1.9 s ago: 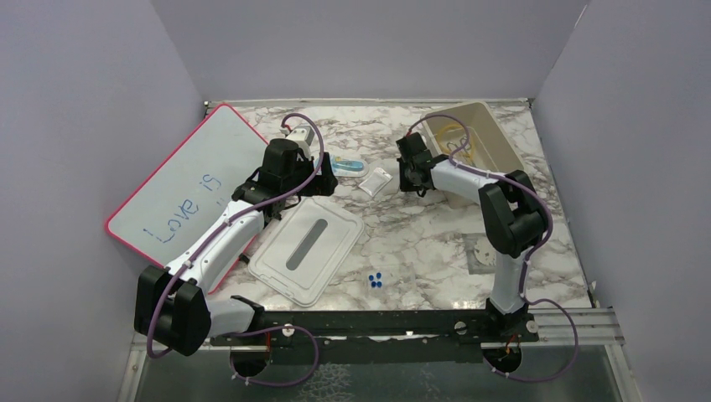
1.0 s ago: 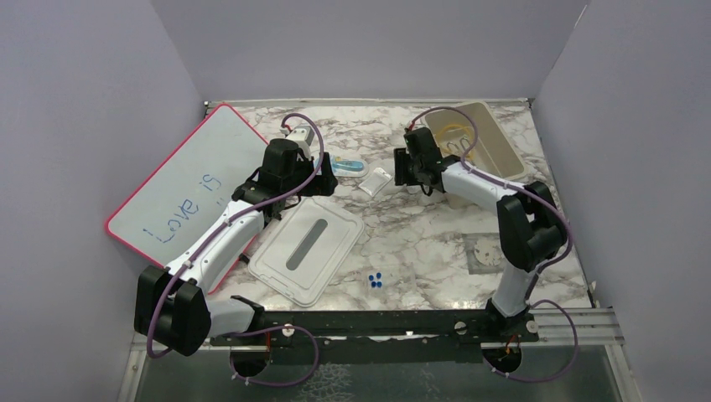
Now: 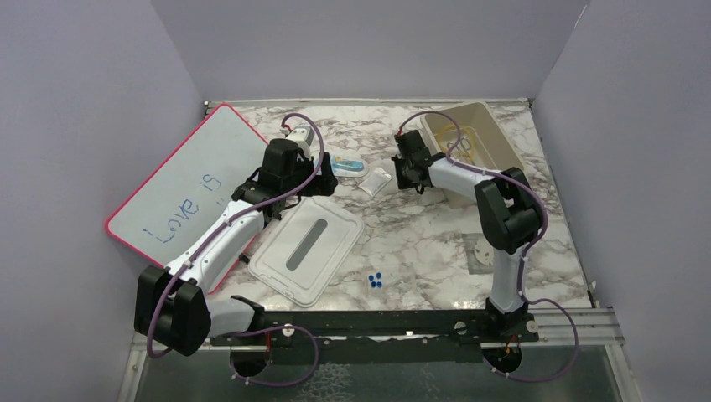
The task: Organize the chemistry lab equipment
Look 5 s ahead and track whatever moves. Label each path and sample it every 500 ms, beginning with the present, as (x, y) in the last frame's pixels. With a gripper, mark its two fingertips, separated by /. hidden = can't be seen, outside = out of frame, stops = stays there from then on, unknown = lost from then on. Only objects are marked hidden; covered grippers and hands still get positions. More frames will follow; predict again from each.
clear plastic bag: (411, 188) (411, 188) (411, 188) (411, 188) (408, 189) (396, 192) (392, 190) (390, 190) (389, 194) (419, 146) (456, 157)
robot's left gripper: (310, 179)/(336, 181) (311, 180)/(337, 181) (336, 186)/(358, 179) (354, 188)/(370, 182) (377, 183)/(391, 180) (384, 184)/(386, 183) (384, 178)/(384, 178) (384, 175)/(384, 175) (381, 178)/(381, 180) (340, 153)/(366, 170) (334, 169)/(360, 183)
robot's right gripper: (402, 184)/(402, 184) (400, 173)/(400, 173) (395, 186)/(403, 185) (403, 184)/(411, 184) (397, 185)/(403, 185) (392, 190)/(396, 190) (394, 180)/(407, 178) (385, 185)/(399, 172) (385, 191)/(385, 191) (423, 145)/(423, 145) (460, 151)/(462, 151)

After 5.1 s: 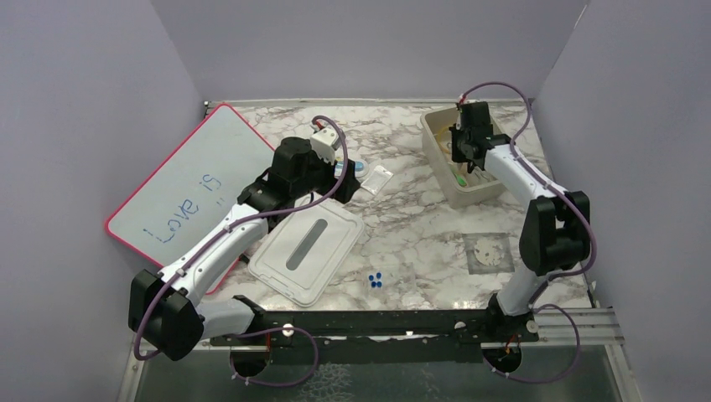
small white packet: (375, 181) (375, 181) (375, 181) (375, 182) (376, 186) (378, 191) (379, 197) (377, 198) (375, 199) (378, 200) (382, 170)
robot's left gripper: (334, 170)/(360, 184) (334, 171)/(361, 185) (328, 168)/(356, 181) (324, 168)/(353, 179) (325, 169)/(354, 180) (327, 171)/(355, 182) (342, 190)/(367, 188) (356, 199)/(370, 194) (363, 195)/(370, 191) (372, 193)/(372, 193) (374, 165)/(374, 165)
robot's right gripper: (458, 155)/(460, 155) (461, 144)/(473, 143) (394, 140)/(413, 137) (376, 173)/(395, 171) (373, 174)/(389, 171) (383, 180)/(386, 179) (387, 189)/(390, 188) (383, 189)/(386, 188) (380, 191)/(383, 190) (384, 195)/(389, 194) (390, 166)/(405, 169)

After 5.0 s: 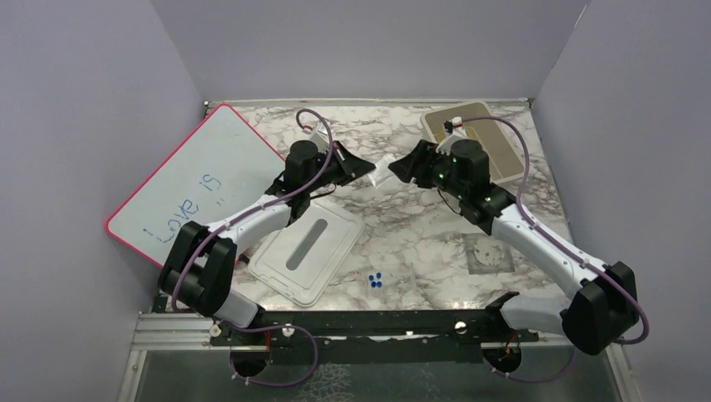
small white packet: (382, 170) (388, 146) (387, 140) (433, 126) (466, 139) (464, 161) stops
robot's left gripper: (374, 165)/(374, 165) (376, 140)/(376, 140) (373, 139)/(373, 139) (335, 151)/(352, 144) (324, 157)/(346, 158) (324, 160)/(346, 162) (327, 162)/(349, 165) (335, 168)/(357, 172) (355, 182)/(376, 187) (404, 203)/(424, 202) (430, 238)/(451, 236)
robot's right gripper: (390, 166)/(405, 168) (387, 154)/(393, 159) (385, 148)/(385, 148) (420, 127)/(420, 127) (468, 146)/(468, 146) (465, 157)/(470, 160) (483, 144)/(492, 150) (499, 178)/(516, 192) (489, 216)/(508, 235) (517, 225)/(531, 248) (505, 223)/(516, 245)

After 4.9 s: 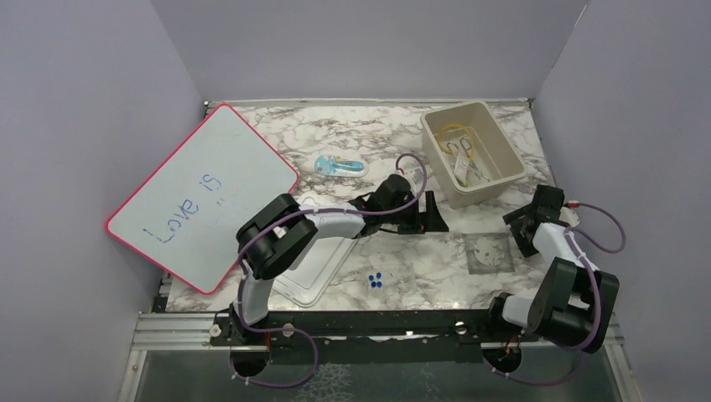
wire gauze square: (488, 252) (480, 254) (472, 256) (473, 254) (471, 244) (473, 221) (470, 129) (478, 145) (471, 157) (461, 168) (461, 168)
robot's left gripper: (427, 231)/(448, 229) (443, 249)/(461, 246) (451, 255)/(463, 250) (457, 252)/(458, 252) (456, 244)/(456, 244) (455, 218)/(455, 218) (457, 133)/(457, 133) (467, 145)/(467, 145) (463, 153)/(467, 153) (445, 136)/(460, 139) (383, 155)/(409, 165)
robot's right gripper: (508, 224)/(519, 246) (491, 223)/(500, 244) (483, 225)/(491, 245) (483, 226)/(491, 245) (491, 214)/(500, 235) (509, 184)/(521, 204) (499, 201)/(510, 219) (492, 209)/(503, 226) (491, 209)/(502, 226) (484, 208)/(496, 224) (482, 201)/(494, 212)

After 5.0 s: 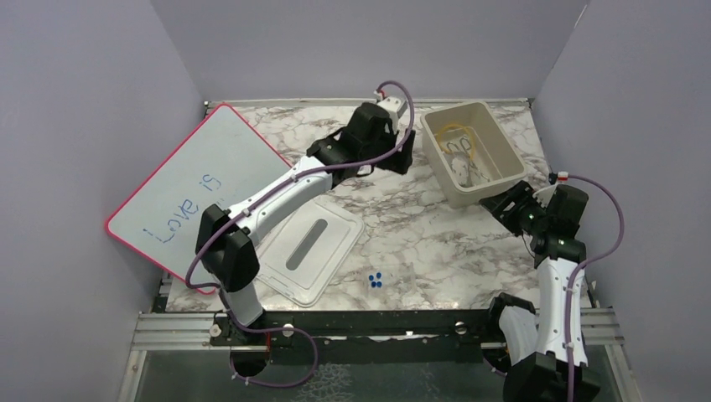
white plastic lid: (307, 250) (307, 250) (307, 250) (307, 250) (307, 250) (307, 250) (310, 241) (313, 240) (317, 239) (327, 217) (365, 168)
robot's left gripper: (384, 152)/(411, 162) (339, 233)/(353, 240) (340, 244)/(347, 248) (345, 246)/(351, 249) (344, 250)/(349, 252) (345, 249)/(348, 250) (350, 238)/(353, 239) (353, 236)/(356, 237) (357, 233)/(360, 234) (351, 208)/(372, 216) (328, 143)/(354, 148)
robot's right gripper: (482, 201)/(494, 212) (479, 202)/(489, 211) (482, 196)/(489, 202) (480, 184)/(487, 190) (432, 189)/(440, 193) (404, 208)/(416, 211) (382, 218)/(398, 224) (359, 220)/(373, 227) (354, 215)/(356, 217) (360, 194)/(363, 196) (393, 146)/(396, 146)

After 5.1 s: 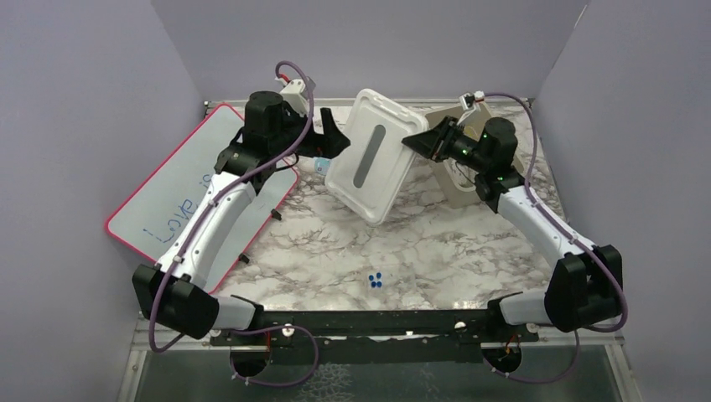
wire gauze square: (461, 168) (461, 168) (461, 168) (461, 168) (461, 168) (461, 168) (461, 168) (461, 168) (447, 167) hidden hidden
white plastic lid: (374, 157) (409, 158) (406, 157) (407, 154) (404, 152) (395, 146) (403, 121) (423, 106) (429, 112) (441, 120) (460, 123)
beige plastic bin: (472, 152) (472, 152) (472, 152) (472, 152) (472, 152) (472, 152) (472, 152) (472, 152) (458, 151) (451, 150) (451, 150)
robot's left gripper: (324, 137)/(350, 141) (336, 123)/(353, 128) (360, 150)/(372, 155) (367, 158)/(376, 162) (375, 169)/(376, 170) (371, 150)/(373, 151) (390, 125)/(392, 123) (410, 108)/(412, 106) (415, 114)/(417, 112) (428, 121)/(429, 119) (446, 124)/(448, 121)
robot's right gripper: (405, 140)/(407, 140) (442, 131)/(443, 130) (444, 126)/(444, 126) (447, 120)/(446, 120) (449, 120)/(447, 119) (466, 108)/(477, 114) (500, 135)/(522, 144) (496, 142)/(514, 146) (484, 148)/(492, 151) (493, 135)/(507, 142) (494, 140)/(508, 148)

